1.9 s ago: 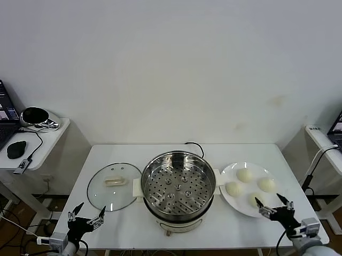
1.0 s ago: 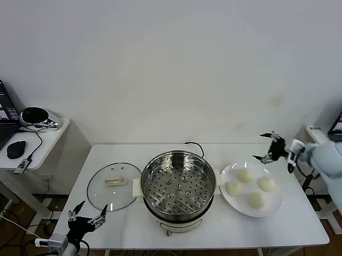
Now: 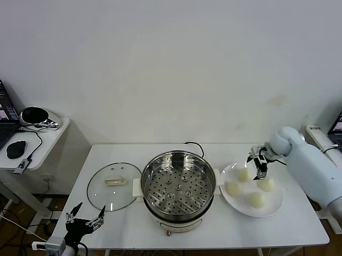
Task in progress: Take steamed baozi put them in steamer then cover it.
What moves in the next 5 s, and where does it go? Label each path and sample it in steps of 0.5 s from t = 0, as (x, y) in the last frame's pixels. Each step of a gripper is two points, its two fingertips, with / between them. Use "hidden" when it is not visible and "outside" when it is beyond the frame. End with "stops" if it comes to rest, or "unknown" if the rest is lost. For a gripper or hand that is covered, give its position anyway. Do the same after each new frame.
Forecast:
white baozi: (245, 175) (245, 175) (245, 175) (244, 174) (245, 165) (226, 144) (192, 137) (178, 150) (177, 158) (175, 163) (173, 167)
robot's left gripper: (83, 201)/(106, 204) (84, 204)/(106, 207) (85, 204)/(107, 207) (84, 204)/(107, 207) (85, 203)/(108, 206) (81, 199)/(104, 202) (74, 198)/(98, 201) (72, 200)/(96, 202) (72, 201)/(96, 203) (74, 203)/(98, 205) (74, 202)/(98, 204)
robot's right gripper: (248, 164)/(253, 181) (245, 165)/(249, 181) (245, 166)/(249, 182) (245, 168)/(248, 179) (244, 155)/(246, 166) (212, 131)/(217, 143) (181, 137)/(193, 146) (172, 150)/(186, 153) (170, 160)/(184, 160) (168, 167)/(181, 167) (166, 163)/(186, 166)

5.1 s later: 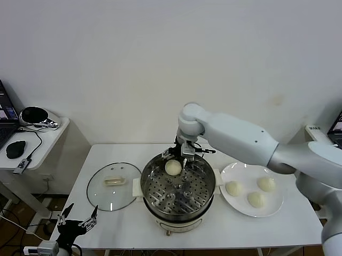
white baozi: (234, 188) (234, 188) (234, 188) (234, 188) (234, 188) (234, 188) (234, 188) (234, 185) (232, 169) (210, 153) (180, 161)
robot's left gripper: (74, 202)/(98, 204) (77, 201)/(101, 203) (82, 200)/(106, 203) (82, 203)/(105, 206) (83, 206)/(106, 209) (84, 207)/(107, 210) (84, 207)/(107, 210) (85, 207)/(108, 210) (84, 202)/(107, 205) (80, 193)/(104, 197) (78, 189)/(102, 193)
robot's right gripper: (166, 162)/(186, 166) (197, 141)/(212, 158) (236, 153)/(243, 173) (239, 171)/(245, 189) (234, 177)/(239, 195) (233, 178)/(237, 196) (233, 179)/(236, 196) (235, 178)/(237, 191) (231, 158)/(234, 172) (204, 144)/(208, 158) (176, 159)/(180, 173)

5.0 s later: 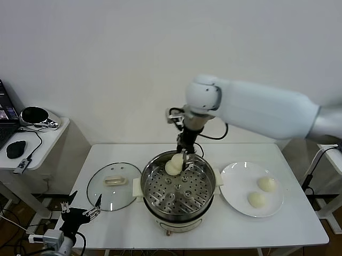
white baozi: (180, 161) (164, 176) (159, 184) stops
robot's left gripper: (78, 189)/(102, 193) (80, 189)/(104, 192) (80, 189)/(104, 192) (81, 188)/(106, 191) (85, 186)/(109, 190) (89, 188)/(113, 193) (90, 194)/(114, 199) (91, 199)/(114, 203) (90, 201)/(113, 204) stops
robot's right gripper: (176, 159)/(180, 173) (163, 172)/(167, 186) (159, 178)/(163, 192) (159, 173)/(163, 192) (184, 150)/(189, 170) (234, 151)/(239, 171) (253, 171)/(259, 190) (259, 183)/(266, 202) (256, 187)/(263, 205) (255, 190)/(262, 208) (255, 192)/(261, 207)

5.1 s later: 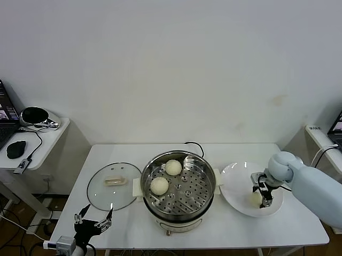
white baozi: (256, 199) (253, 188) (229, 162) (193, 159) (176, 179) (174, 193) (174, 201) stops
robot's left gripper: (91, 203)/(113, 207) (92, 201)/(115, 205) (82, 200)/(105, 203) (73, 201)/(98, 202) (71, 201)/(96, 201) (71, 201)/(95, 201) (72, 201)/(96, 202) (72, 201)/(97, 202) (80, 198)/(104, 199) (85, 201)/(109, 202) (85, 204)/(109, 205)
robot's right gripper: (256, 193)/(261, 207) (254, 185)/(258, 197) (222, 147)/(229, 159) (178, 156)/(192, 163) (169, 182)/(184, 183) (166, 199)/(181, 197) (167, 204)/(183, 202) (164, 186)/(188, 188) (210, 154)/(225, 172) (251, 158)/(257, 177) (267, 168)/(273, 186)

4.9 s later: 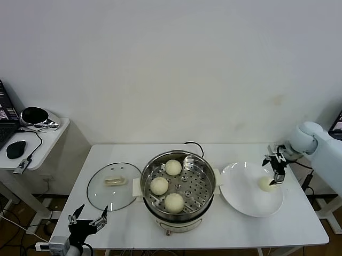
white baozi: (267, 184) (267, 184) (267, 184) (266, 183) (266, 179) (253, 166) (216, 155) (194, 165) (193, 175) (193, 181) (193, 182)
robot's left gripper: (85, 203)/(108, 204) (87, 205)/(110, 207) (86, 206)/(109, 208) (87, 207)/(109, 208) (87, 206)/(110, 208) (81, 200)/(105, 202) (76, 192)/(100, 194) (74, 190)/(98, 191) (74, 190)/(99, 191) stops
robot's right gripper: (266, 167)/(271, 185) (268, 173)/(274, 191) (264, 175)/(270, 192) (264, 174)/(270, 191) (266, 176)/(269, 188) (251, 157)/(254, 169) (211, 148)/(215, 161) (192, 160)/(196, 173) (191, 170)/(195, 183) (191, 169)/(197, 187) (191, 149)/(195, 169)

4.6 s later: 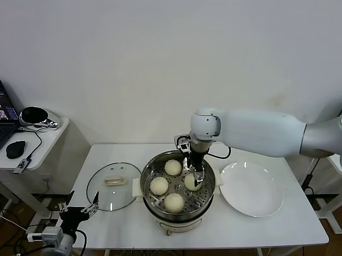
robot's left gripper: (75, 189)/(99, 190) (76, 188)/(100, 188) (82, 182)/(106, 183) (88, 174)/(111, 180) (90, 169)/(107, 180) (100, 172)/(108, 184) (101, 171)/(107, 183) (101, 169)/(108, 181) (103, 168)/(110, 180) (103, 164)/(110, 176) (103, 160)/(110, 172)
robot's right gripper: (191, 167)/(197, 186) (191, 139)/(193, 160) (208, 100)/(196, 119) (249, 122)/(229, 128) (273, 163)/(253, 163) (280, 176)/(259, 175) (279, 181)/(258, 179) (277, 181)/(256, 180) (275, 181)/(254, 180) stops

